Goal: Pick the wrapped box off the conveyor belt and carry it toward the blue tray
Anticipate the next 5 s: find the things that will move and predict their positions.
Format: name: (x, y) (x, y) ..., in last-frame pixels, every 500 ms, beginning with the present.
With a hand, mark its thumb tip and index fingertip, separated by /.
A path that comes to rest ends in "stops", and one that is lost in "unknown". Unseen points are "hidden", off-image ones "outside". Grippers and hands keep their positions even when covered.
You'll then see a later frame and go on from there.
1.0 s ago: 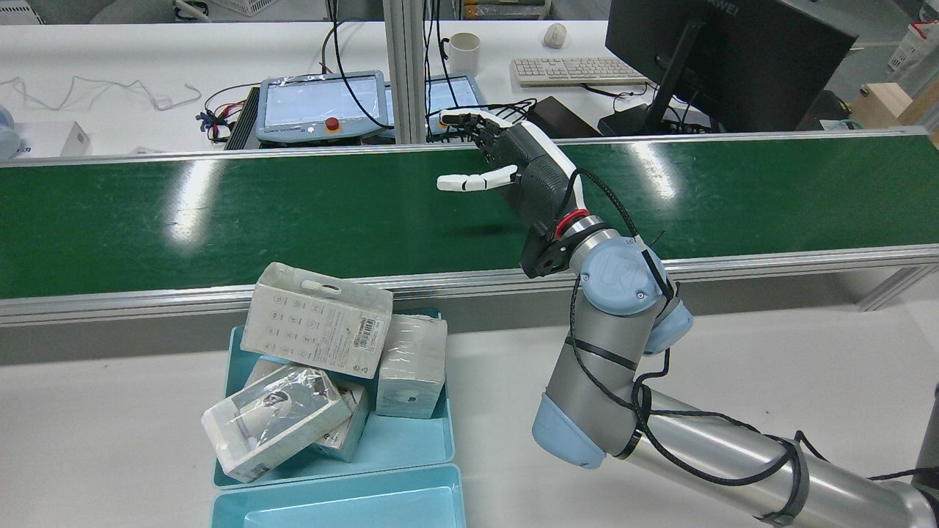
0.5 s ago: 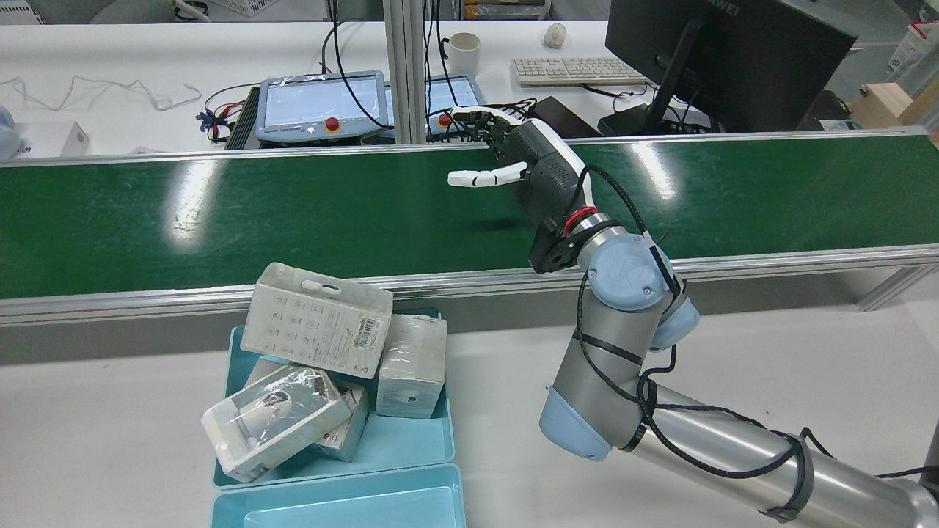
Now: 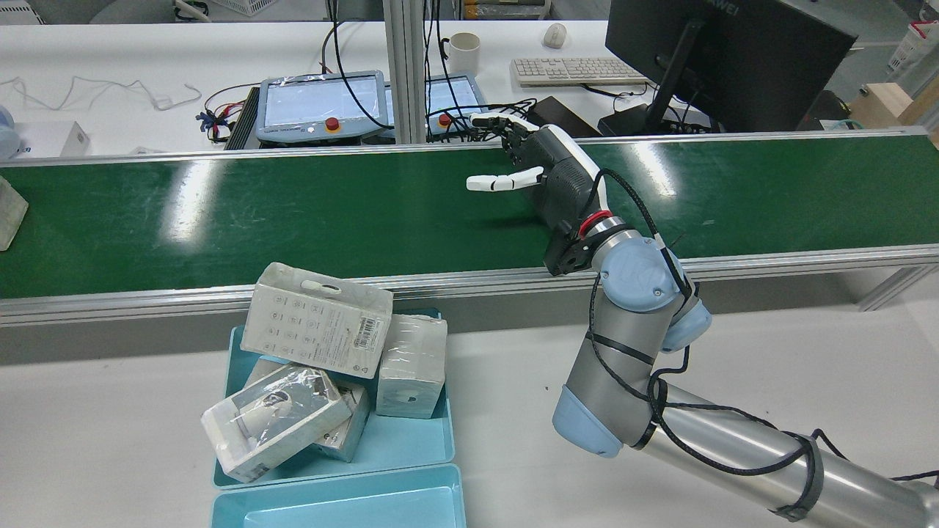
large wrapped white box: (6, 211) (16, 194) (58, 183) (91, 179) (128, 178) (187, 175) (249, 172) (312, 169) (343, 169) (385, 167) (434, 166)
white printed box with hang tab: (317, 323) (317, 323) (288, 344) (282, 349) (285, 349) hidden hidden hidden hidden hidden hidden
small wrapped box: (412, 365) (412, 365) (404, 364) (400, 364) (399, 364) (389, 371) (377, 380) (365, 389) hidden hidden hidden
oblong wrapped box: (301, 409) (301, 409) (301, 409) (301, 409) (301, 409) (301, 409) (301, 409) (301, 409) (301, 409) (310, 402) (323, 392)
metal reacher tool: hidden (117, 450) hidden (32, 428) (115, 363) (153, 366) (181, 382) (210, 399) hidden hidden hidden
robot's right hand: (499, 137) (507, 132) (509, 130) (507, 129) (502, 127) (504, 120) (506, 115) (506, 125) (497, 129) (492, 135) (489, 139)

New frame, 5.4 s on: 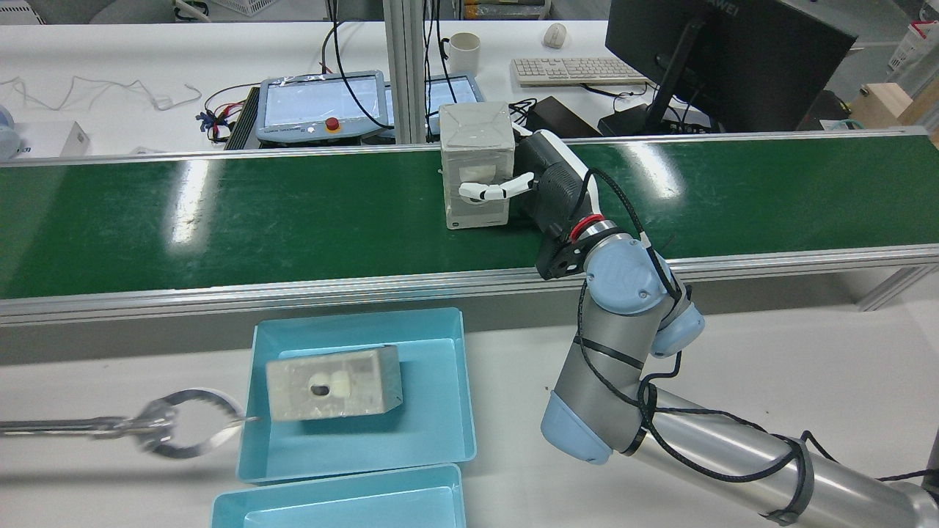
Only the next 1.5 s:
large wrapped white box: (477, 164) (442, 176) (408, 187) (343, 264)
oblong wrapped box: (335, 383) (349, 375) (364, 368) (367, 367)
metal reacher tool: (135, 425) (117, 464) (100, 502) (89, 504)
five-fingered robot hand: (461, 191)/(478, 129) (434, 210)/(445, 132) (408, 230)/(412, 134) (348, 303)/(340, 215)

